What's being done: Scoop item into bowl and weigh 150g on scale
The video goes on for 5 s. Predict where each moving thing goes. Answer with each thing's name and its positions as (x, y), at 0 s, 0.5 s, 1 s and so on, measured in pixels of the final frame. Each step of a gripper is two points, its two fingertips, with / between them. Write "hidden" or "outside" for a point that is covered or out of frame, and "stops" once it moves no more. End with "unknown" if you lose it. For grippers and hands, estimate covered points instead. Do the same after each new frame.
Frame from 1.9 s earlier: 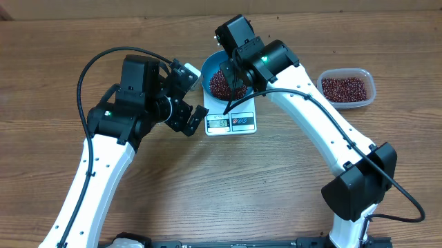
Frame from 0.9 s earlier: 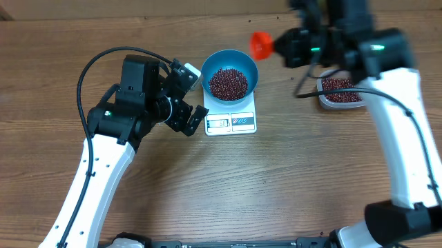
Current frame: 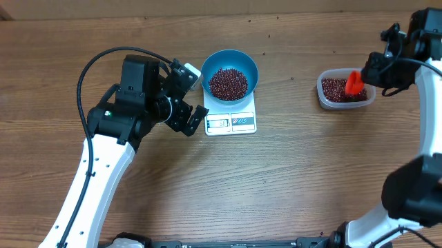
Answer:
red measuring scoop: (356, 82) (356, 84) (355, 83) (352, 86) (348, 89) (342, 90) (340, 90) (347, 87) (346, 82) (308, 69) (277, 62)
robot's right gripper: (364, 79)/(364, 79) (364, 79)/(364, 79) (363, 80)/(363, 80) (359, 85)/(359, 85) (353, 87)/(354, 87) (343, 90)/(343, 90) (346, 90)/(346, 90) (368, 88)/(368, 88) (366, 86)/(366, 86) (329, 70)/(329, 70) (275, 64)/(275, 64)

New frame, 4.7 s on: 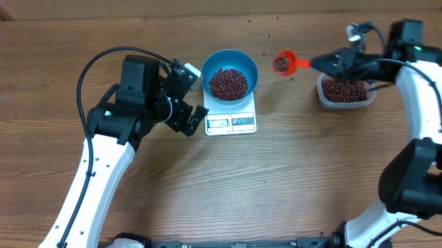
red measuring scoop: (289, 63) (269, 62) (249, 60) (240, 57) (235, 60) hidden hidden hidden hidden (353, 66) (363, 80)
robot's right gripper: (307, 63)/(307, 63) (261, 70)/(261, 70) (247, 62)/(247, 62) (247, 61)/(247, 61) (240, 66)/(240, 66) (241, 64)/(241, 63) (236, 65)/(237, 65) (246, 62)/(246, 62) (353, 49)/(353, 49) (362, 65)/(362, 65) (369, 75)/(369, 75)

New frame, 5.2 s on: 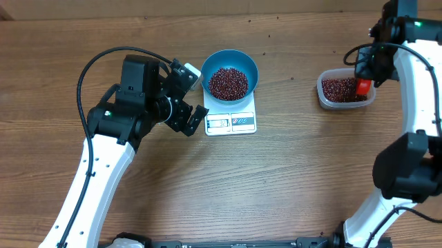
red measuring scoop: (363, 85) (352, 88) (341, 91) (334, 88) (339, 83) (341, 77) (316, 69) (279, 67) (252, 65) hidden hidden
robot's right gripper: (366, 77)/(366, 77) (355, 84)/(355, 84) (340, 86)/(340, 86) (336, 81)/(336, 81) (354, 77)/(354, 77) (359, 74)/(359, 74) (342, 66)/(342, 66) (291, 64)/(291, 64) (257, 59)/(257, 59) (245, 62)/(245, 62) (246, 61)/(246, 61)

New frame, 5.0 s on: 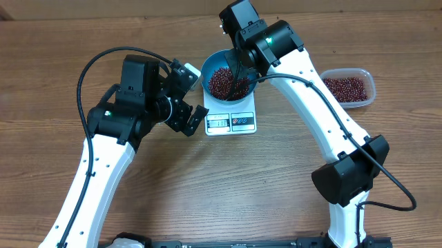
red measuring scoop: hidden (247, 59) (247, 56) (248, 54) (250, 53) (264, 52) (321, 57) (368, 69) (362, 82) (358, 86) (345, 88)
robot's right gripper: (245, 61)/(245, 61) (255, 55)/(255, 55) (259, 51)/(259, 51) (263, 51)/(263, 51) (258, 54)/(258, 54) (263, 53)/(263, 53) (346, 49)/(346, 49) (375, 63)/(375, 63) (371, 72)/(371, 72) (363, 78)/(363, 78) (350, 77)/(350, 77)

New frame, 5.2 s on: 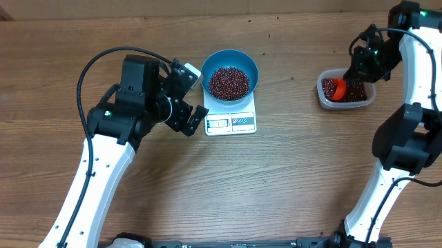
red measuring scoop: (339, 88) (336, 87) (334, 86) (337, 79) (341, 72) (294, 71) (253, 64) (244, 70) (247, 71) (250, 72) (244, 72)
robot's right gripper: (347, 78)/(347, 78) (340, 79)/(341, 79) (343, 78)/(344, 78) (369, 76)/(369, 76) (363, 71)/(363, 71) (314, 67)/(314, 67) (273, 57)/(273, 57) (251, 63)/(251, 63) (251, 63)/(251, 63) (249, 64)/(249, 64) (244, 63)/(244, 63)

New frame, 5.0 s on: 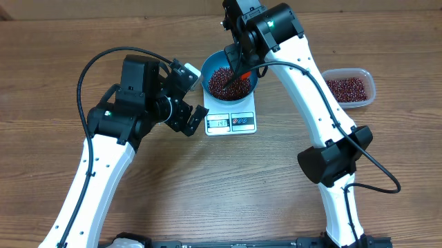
red measuring scoop: (244, 72) (288, 71) (332, 71) (354, 76) (343, 89) (333, 87) (337, 86) (335, 87) (331, 88) (331, 85) (313, 78)
robot's right gripper: (244, 63)/(244, 63) (262, 55)/(262, 55) (347, 43)/(347, 43) (356, 70)/(356, 70) (347, 80)/(347, 80) (335, 80)/(335, 80) (342, 78)/(342, 78) (338, 77)/(339, 78) (331, 80)/(331, 80) (350, 79)/(350, 79) (357, 74)/(357, 74)

